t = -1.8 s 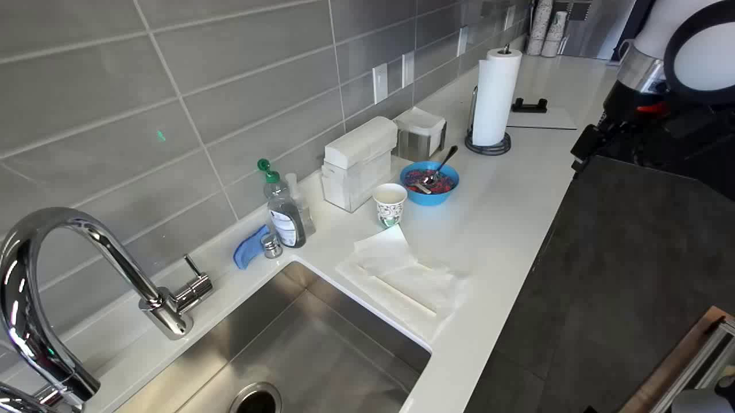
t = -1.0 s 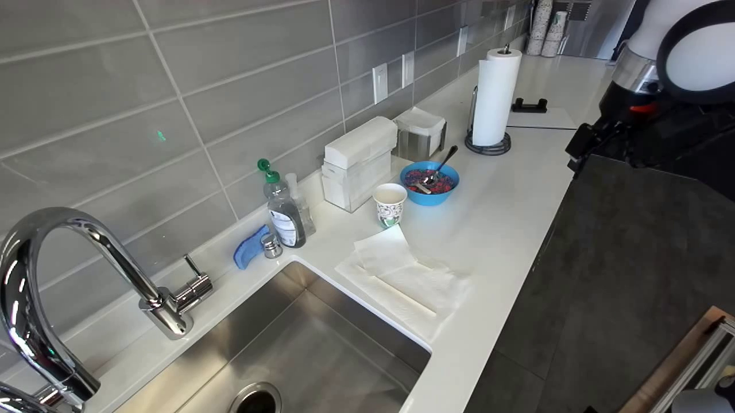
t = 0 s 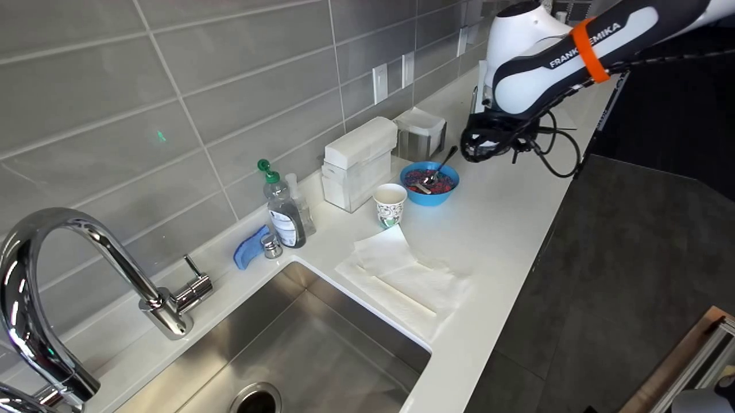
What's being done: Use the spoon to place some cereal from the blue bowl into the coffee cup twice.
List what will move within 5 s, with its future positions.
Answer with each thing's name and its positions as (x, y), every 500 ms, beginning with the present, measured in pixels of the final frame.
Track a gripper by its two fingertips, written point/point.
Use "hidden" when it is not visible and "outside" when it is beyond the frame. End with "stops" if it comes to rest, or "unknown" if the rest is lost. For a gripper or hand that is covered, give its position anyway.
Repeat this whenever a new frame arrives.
gripper: (512, 160)/(477, 157) (481, 167)/(451, 161) (477, 168)/(448, 160) (472, 167)/(446, 154) (465, 175)/(440, 162) (453, 178)/(435, 168) (448, 177)/(433, 170) (451, 176)/(438, 170) (446, 177)/(435, 174) (445, 176)/(434, 173) (442, 173)/(431, 169)

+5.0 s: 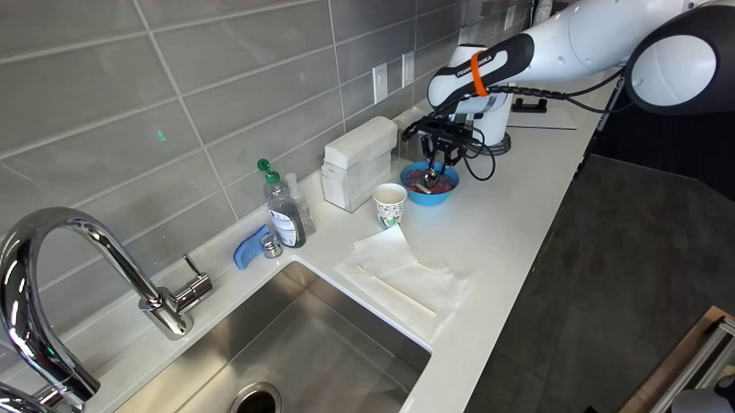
gripper: (442, 173)/(431, 169) (441, 172)/(429, 169) (438, 170)/(426, 167) (435, 173)/(429, 172) (433, 173)/(431, 172) (436, 166)/(433, 165) (440, 157)/(437, 156) (449, 158)/(446, 158) (447, 161)/(444, 161) (446, 167)/(443, 167) (449, 172)/(447, 172)

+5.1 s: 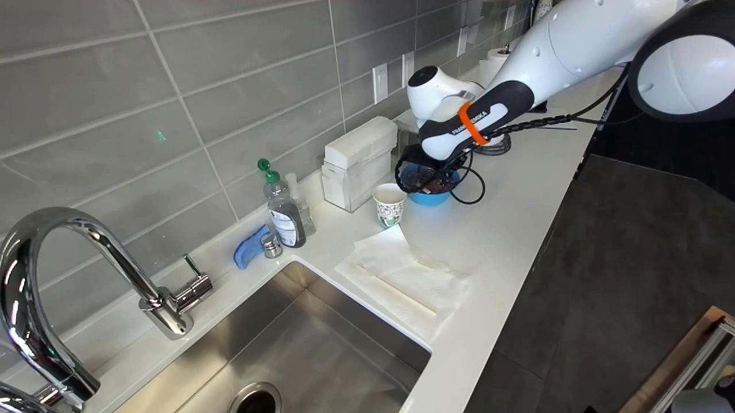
metal spoon: (441, 176) (442, 174) (444, 173) (444, 170) (443, 165) (437, 159) (426, 154) (416, 160) (406, 170) (401, 177) (403, 178)
gripper: (450, 173)/(448, 173) (451, 177)/(449, 176) (451, 176)/(449, 175) (451, 172)/(449, 171) (448, 166)/(446, 165) (440, 160)/(438, 159) (430, 155)/(427, 154) (419, 161)/(417, 160) (409, 174)/(406, 173) stops

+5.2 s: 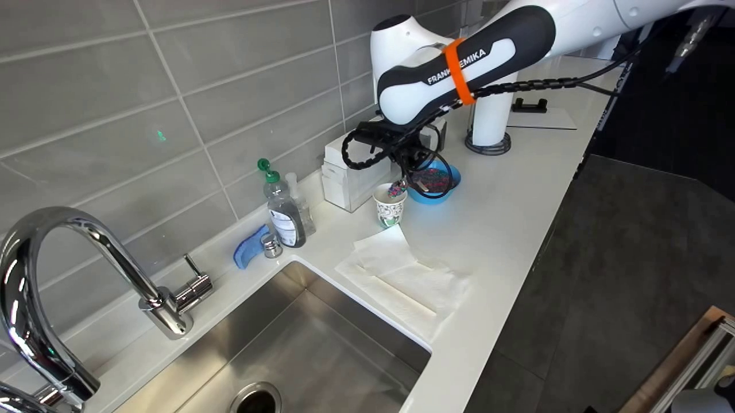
metal spoon: (403, 178) (403, 179) (402, 179) (402, 180) (401, 181) (401, 181) (404, 175) (421, 157) (437, 154) (433, 168) (430, 172)
gripper: (410, 175)/(407, 175) (410, 174)/(407, 173) (407, 173)/(404, 172) (405, 171)/(402, 170) (407, 169)/(404, 169) (404, 162)/(401, 161) (404, 158)/(401, 157) (441, 133)/(439, 132) (462, 140)/(460, 139) (460, 159)/(458, 158) (457, 155)/(455, 154)

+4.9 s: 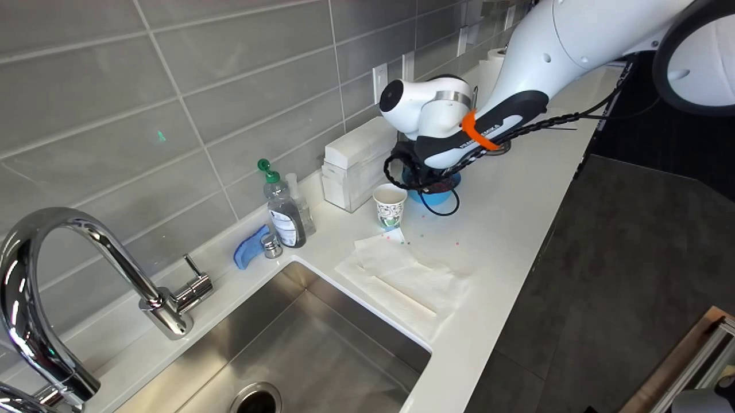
gripper: (458, 156)/(456, 155) (454, 153)/(452, 152) (451, 160)/(449, 158) (447, 168)/(445, 167) stops

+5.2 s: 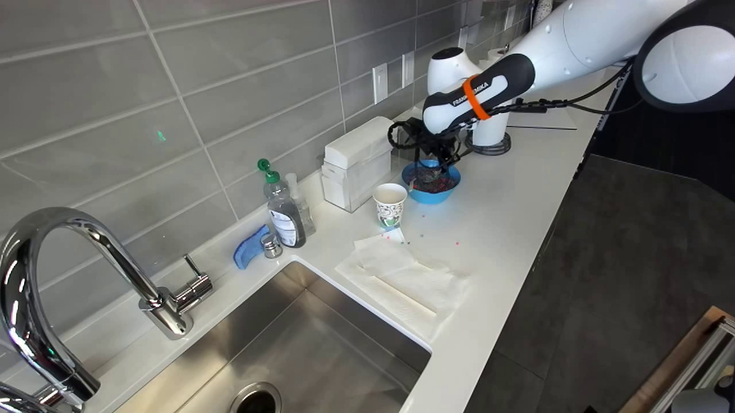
metal spoon: (442, 168) (442, 164) (440, 159) (432, 155) (417, 160) (407, 169) (402, 175) (404, 179) stops
gripper: (444, 171)/(443, 169) (447, 169)/(445, 168) (444, 162)/(443, 160) (437, 158)/(435, 156) (423, 161)/(421, 159) (411, 170)/(409, 169) (409, 175)/(407, 174) (413, 174)/(410, 173) (410, 172)/(407, 171) (407, 168)/(404, 167) (407, 166)/(404, 165)

